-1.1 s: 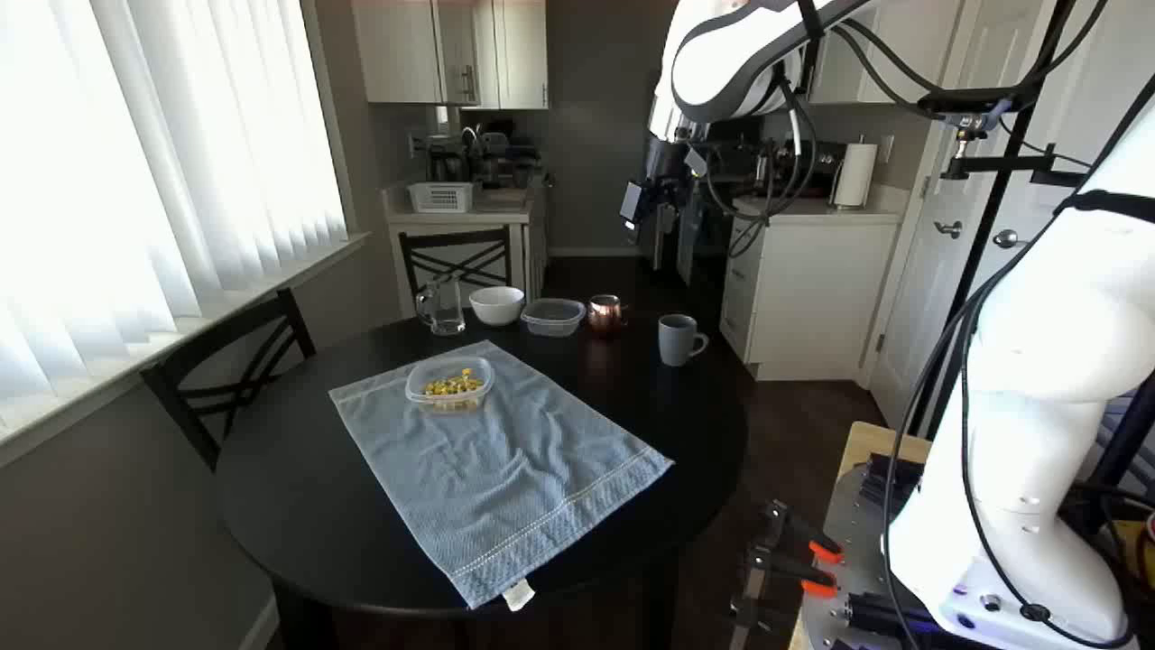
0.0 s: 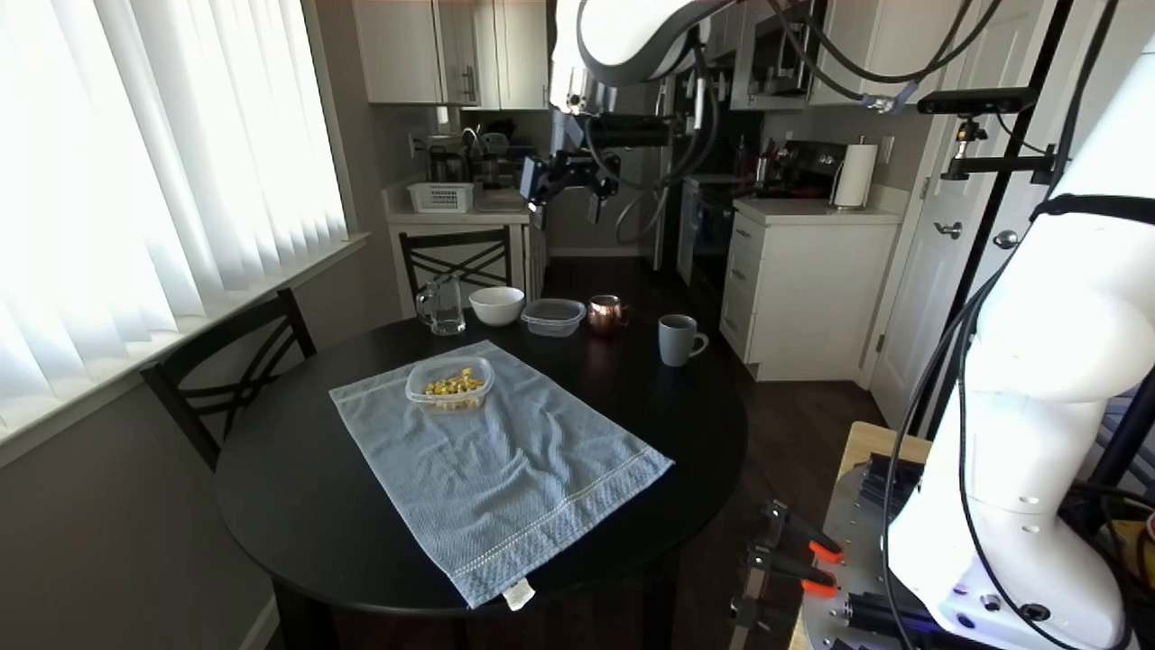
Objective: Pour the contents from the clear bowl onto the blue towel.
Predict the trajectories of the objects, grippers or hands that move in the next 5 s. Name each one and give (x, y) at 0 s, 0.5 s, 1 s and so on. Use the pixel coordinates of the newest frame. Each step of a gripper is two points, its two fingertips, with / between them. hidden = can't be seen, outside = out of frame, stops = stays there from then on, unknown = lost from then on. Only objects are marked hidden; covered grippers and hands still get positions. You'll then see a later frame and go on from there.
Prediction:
gripper: (593, 221)/(545, 227) (537, 288)/(480, 300) (509, 337)/(456, 342) (522, 327)/(477, 327) (502, 356)/(457, 358) (501, 355)/(456, 357) (494, 355)/(448, 357) (497, 368)/(453, 372) (503, 380)/(461, 385) (508, 384)/(471, 387) (503, 380)/(486, 380)

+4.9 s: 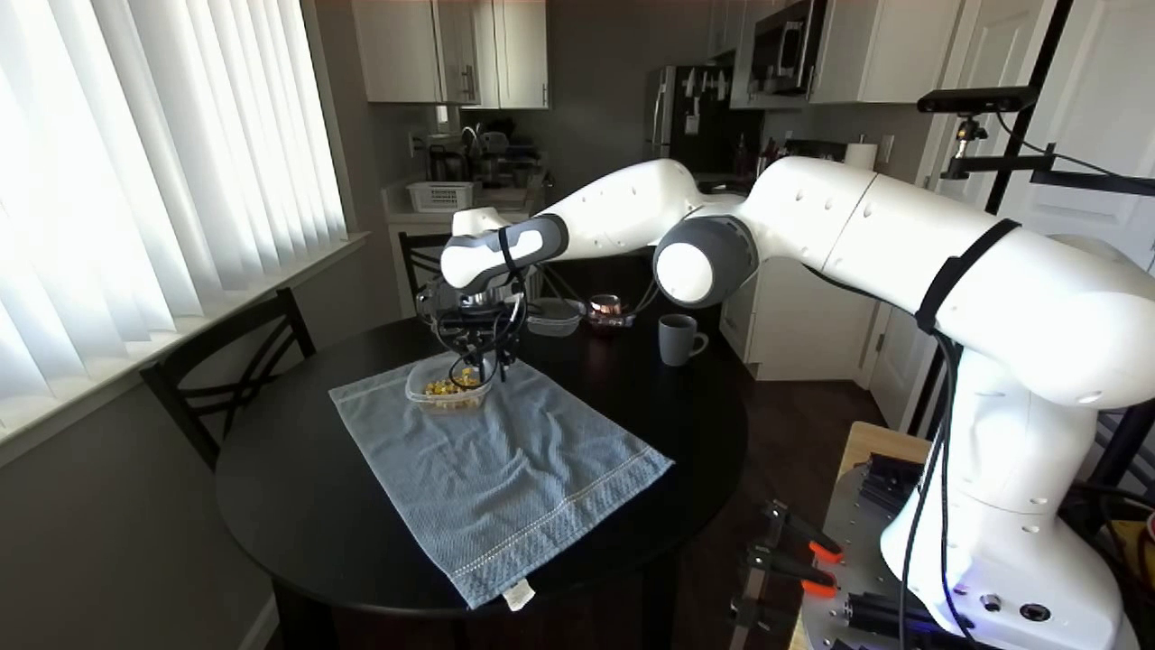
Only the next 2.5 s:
clear plastic bowl with yellow pieces: (449, 383) (451, 383) (453, 374) (449, 327) (446, 305) (468, 293)
gripper: (504, 379)/(484, 380) (495, 380)/(490, 380) (491, 357)/(486, 357) (476, 299)/(470, 300) (469, 276)/(465, 278) (490, 256)/(486, 258)

